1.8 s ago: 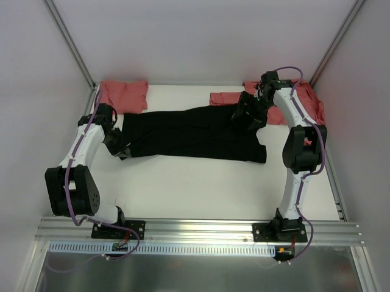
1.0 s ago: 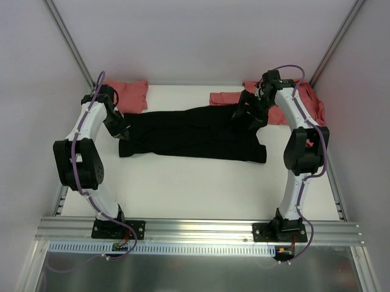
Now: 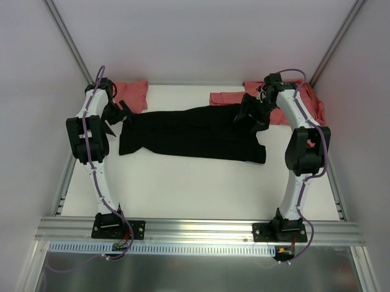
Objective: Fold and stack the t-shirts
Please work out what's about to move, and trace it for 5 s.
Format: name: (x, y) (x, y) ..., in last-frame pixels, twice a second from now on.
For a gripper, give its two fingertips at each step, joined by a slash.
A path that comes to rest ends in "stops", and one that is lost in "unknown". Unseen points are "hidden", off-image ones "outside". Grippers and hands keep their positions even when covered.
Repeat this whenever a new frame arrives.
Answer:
robot's left gripper: (116, 135)/(132, 125) (119, 135)/(135, 124) (126, 126)/(143, 115) (125, 128)/(143, 118) (126, 128)/(143, 118) (125, 132)/(143, 122) (141, 133)/(157, 126) (139, 124)/(156, 128) (137, 124)/(150, 134) (134, 122)/(144, 134) (134, 128)/(144, 138)
robot's right gripper: (234, 122)/(250, 132) (230, 126)/(244, 134) (226, 138)/(240, 144) (232, 140)/(232, 140) (227, 112)/(227, 112) (214, 115)/(227, 125) (228, 106)/(243, 116) (229, 136)/(247, 141) (231, 147)/(250, 152) (232, 150)/(251, 155) (232, 141)/(252, 146)

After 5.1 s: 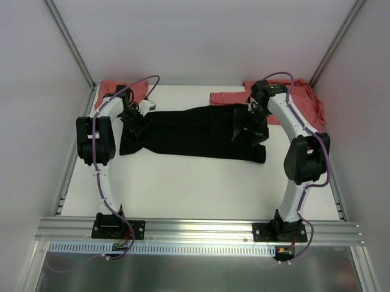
black t-shirt: (196, 133) (196, 133) (195, 132) (193, 134) (188, 140) (183, 146) (181, 150) (184, 150) (190, 148) stops
robot's left gripper: (135, 128)/(145, 138) (136, 129)/(146, 138) (136, 130)/(146, 139) (139, 140)/(149, 150) (144, 160)/(156, 169) (146, 179)/(159, 186) (154, 186)/(166, 191) (154, 182)/(166, 188) (155, 170)/(168, 177) (164, 139)/(178, 148) (166, 133)/(179, 145)
robot's right gripper: (232, 140)/(251, 145) (228, 137)/(247, 143) (225, 142)/(242, 149) (224, 129)/(240, 138) (220, 122)/(234, 133) (198, 121)/(212, 131) (196, 126)/(210, 135) (218, 130)/(234, 138) (239, 123)/(255, 131) (223, 119)/(241, 124) (208, 118)/(222, 126)

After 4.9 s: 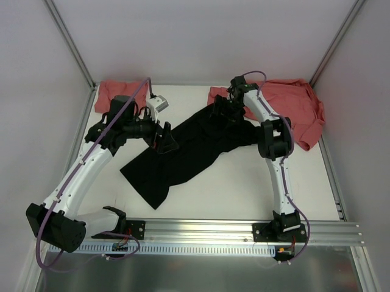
black t-shirt: (189, 148) (185, 148) (178, 150) (170, 158) (170, 159) (170, 159) (170, 158) (174, 157) (177, 155) (181, 152) (182, 152)
robot's left gripper: (166, 133)/(179, 144) (168, 133)/(181, 144) (170, 130)/(182, 140) (171, 131)/(182, 141) (172, 135)/(183, 146) (172, 136)/(183, 147) (171, 137)/(181, 148) (169, 134)/(180, 146) (167, 136)/(179, 147) (167, 136)/(180, 146) (148, 146)/(164, 156)
robot's right gripper: (209, 121)/(224, 128) (203, 111)/(216, 120) (188, 115)/(199, 125) (181, 125)/(192, 133) (202, 109)/(216, 116) (207, 153)/(224, 157) (205, 146)/(221, 150) (221, 141)/(238, 146) (223, 121)/(239, 127) (240, 105)/(256, 113) (199, 130)/(216, 133)

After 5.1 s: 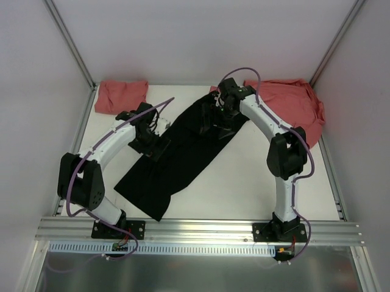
black t-shirt: (182, 152) (182, 152) (182, 152) (182, 153) (188, 154) (197, 153) (198, 157) (197, 158) (197, 158) (195, 157) (193, 157)
robot's left gripper: (142, 152)/(159, 162) (144, 174)/(162, 179) (150, 184)/(168, 191) (145, 179)/(162, 189) (156, 187)/(172, 198) (188, 176)/(204, 185) (181, 197)/(199, 201) (204, 172)/(221, 174) (190, 123)/(209, 127) (188, 118)/(207, 124) (188, 117)/(206, 125)
robot's right gripper: (201, 133)/(219, 137) (214, 123)/(232, 128) (218, 121)/(236, 126) (225, 115)/(241, 123) (229, 110)/(244, 120) (232, 110)/(247, 120) (234, 109)/(248, 119) (231, 107)/(245, 118) (212, 119)/(226, 129) (207, 114)/(220, 124) (198, 109)/(209, 119)

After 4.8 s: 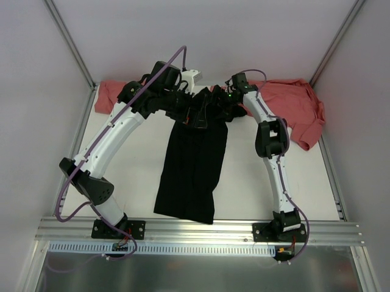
robot's right gripper: (203, 109)/(214, 119) (194, 111)/(204, 120) (199, 104)/(209, 113) (217, 91)/(230, 98) (245, 100)/(258, 110) (245, 100)/(256, 112) (257, 107)/(271, 117) (281, 111)/(298, 119) (250, 87)/(261, 99) (243, 99)/(252, 112) (249, 108)/(249, 108)

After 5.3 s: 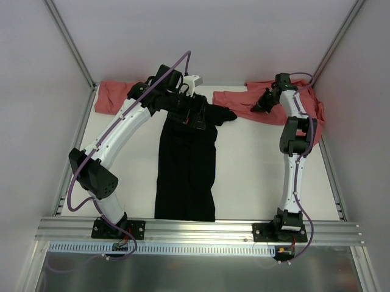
unfolded red t-shirt: (282, 106) (285, 106) (289, 107) (292, 109) stops
robot's left gripper: (188, 120)/(204, 127) (185, 121)/(202, 127) (184, 120)/(201, 127) (184, 123)/(200, 129) (170, 117)/(188, 122) (168, 120)/(186, 124) (171, 121)/(189, 124) (173, 122)/(190, 125) (173, 123)/(190, 126) (171, 126)/(189, 129) (168, 127)/(186, 129)
robot's right gripper: (252, 110)/(252, 110) (270, 104)/(270, 104) (303, 95)/(303, 95) (326, 86)/(346, 95) (239, 82)/(258, 87) (211, 120)/(228, 126) (207, 108)/(222, 115) (207, 109)/(219, 116) (210, 106)/(222, 114) (211, 96)/(224, 105) (221, 85)/(231, 95)

